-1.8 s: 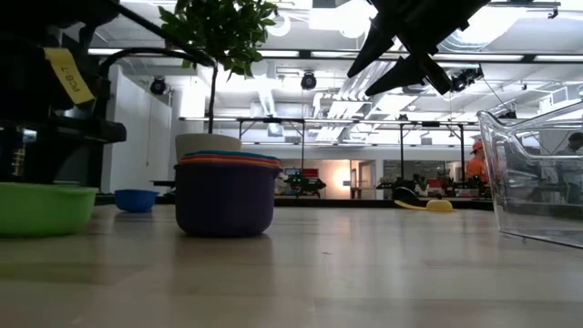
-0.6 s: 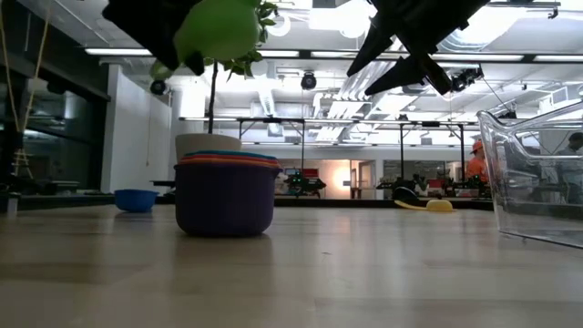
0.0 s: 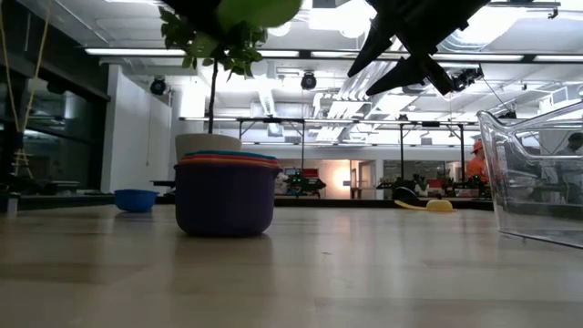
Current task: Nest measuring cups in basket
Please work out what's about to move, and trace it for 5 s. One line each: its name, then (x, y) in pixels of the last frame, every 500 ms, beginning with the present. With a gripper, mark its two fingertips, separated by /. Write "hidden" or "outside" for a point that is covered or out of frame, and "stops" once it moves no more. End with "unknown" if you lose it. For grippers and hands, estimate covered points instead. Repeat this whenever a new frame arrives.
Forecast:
green measuring cup: (251, 15) (254, 48) (247, 44) (240, 42) (235, 44) (228, 61) (232, 98) (239, 122) (248, 126) (253, 124) (259, 122)
robot's left gripper: (241, 50)/(224, 45) (238, 87)/(217, 84) (225, 88)/(201, 83) (219, 87)/(194, 81) (217, 88)/(190, 83) (214, 97)/(184, 94) (214, 142)/(185, 141) (222, 143)/(193, 142) (228, 145)/(202, 144) (239, 143)/(213, 143) (237, 143)/(212, 143)

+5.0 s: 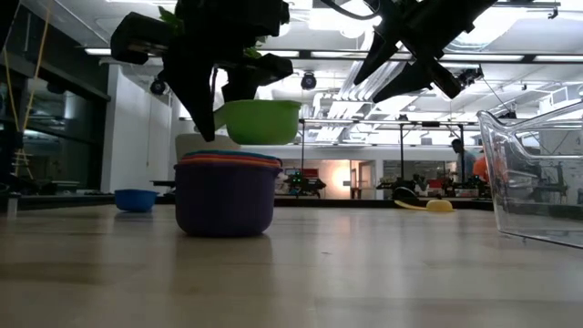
green measuring cup: (259, 122) (251, 126) (226, 147) (225, 168) stops
robot's left gripper: (238, 143)/(212, 143) (237, 143)/(211, 143) (216, 146)/(186, 145) (228, 145)/(200, 144) (211, 131)/(183, 128) (215, 95)/(203, 90) (140, 148)/(140, 148) (192, 190)/(192, 190) (230, 169)/(230, 169) (209, 102)/(209, 102) (145, 126)/(144, 125)

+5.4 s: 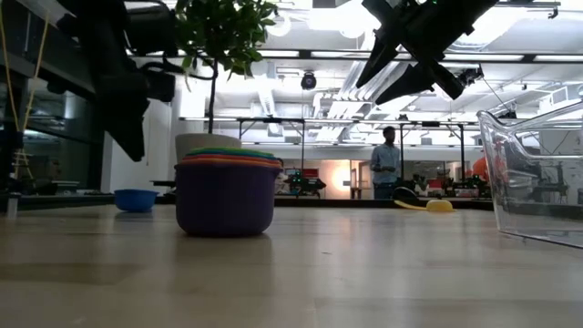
blue measuring cup: (136, 200) (136, 200) (133, 187) (121, 118) (120, 69) (167, 92) (214, 116) (243, 138) (248, 158) stops
robot's left gripper: (137, 160)/(140, 156) (130, 188)/(134, 188) (127, 196)/(128, 197) (111, 154)/(111, 153) (121, 6)/(119, 4) (206, 64)/(205, 64) (213, 72)/(213, 72) (215, 132)/(212, 136) (213, 88)/(207, 85) (114, 99)/(114, 97) (153, 203)/(153, 203)
robot's right gripper: (358, 86)/(375, 102) (357, 86)/(375, 101) (357, 85)/(374, 101) (357, 85)/(374, 101) (357, 85)/(375, 101) (363, 92)/(380, 106) (368, 97)/(385, 110) (371, 101)/(388, 112) (372, 102)/(389, 112) (379, 141)/(386, 149) (332, 188)/(332, 188)

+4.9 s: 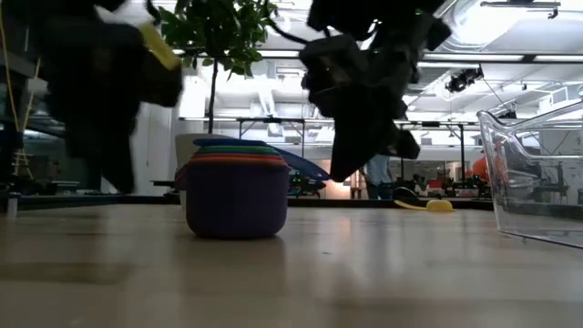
blue measuring cup: (248, 158) (244, 159) (235, 160) stops
robot's left gripper: (131, 194)/(131, 194) (193, 199)/(193, 199) (238, 181)/(238, 181) (222, 178)/(222, 178) (209, 184)/(209, 184) (230, 191)/(230, 191) (212, 135)/(212, 135) (201, 120)/(201, 120) (208, 112)/(208, 112) stops
robot's right gripper: (337, 179)/(338, 179) (302, 184)/(302, 184) (279, 173)/(279, 173) (278, 172)/(278, 172) (275, 170)/(275, 170) (271, 168)/(271, 168) (366, 147)/(366, 147) (434, 170)/(434, 170) (444, 190)/(444, 190) (426, 209)/(426, 209) (417, 194)/(417, 194)

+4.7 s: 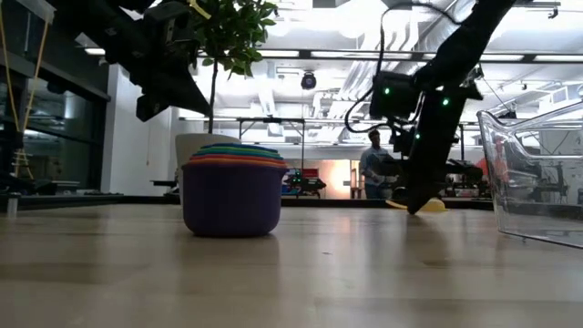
yellow measuring cup: (426, 206) (426, 206) (426, 206) (412, 206) (411, 209) (418, 213) (456, 212) (465, 211) stops
robot's right gripper: (410, 212)/(410, 212) (426, 181)/(426, 181) (436, 195)/(436, 195) (420, 203)/(420, 203) (408, 212)/(408, 212) (427, 219)/(427, 219) (430, 175)/(430, 175) (457, 149)/(458, 149) (453, 177)/(475, 184) (465, 207)/(494, 211) (450, 207)/(480, 214)

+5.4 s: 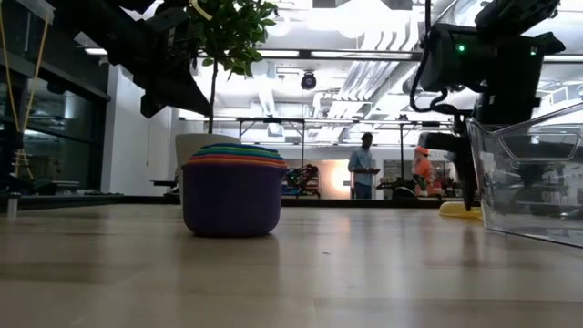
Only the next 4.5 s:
yellow measuring cup: (463, 210) (461, 210) (461, 210) (460, 204) (455, 187) (393, 116) (318, 32) (290, 9) (286, 5) (268, 27)
robot's left gripper: (210, 113)/(210, 113) (210, 113)/(210, 113) (210, 113)/(210, 113) (210, 113)/(210, 113) (228, 77)/(228, 77) (235, 32)/(234, 28) (264, 14)/(263, 18) (277, 20)/(277, 33) (280, 22)/(280, 23) (260, 38)/(259, 39)
robot's right gripper: (465, 209)/(497, 214) (460, 208)/(491, 213) (458, 217)/(488, 221) (475, 223)/(495, 224) (478, 200)/(494, 200) (424, 104)/(435, 110) (339, 6)/(346, 23) outside/(320, 5) outside/(319, 0) outside

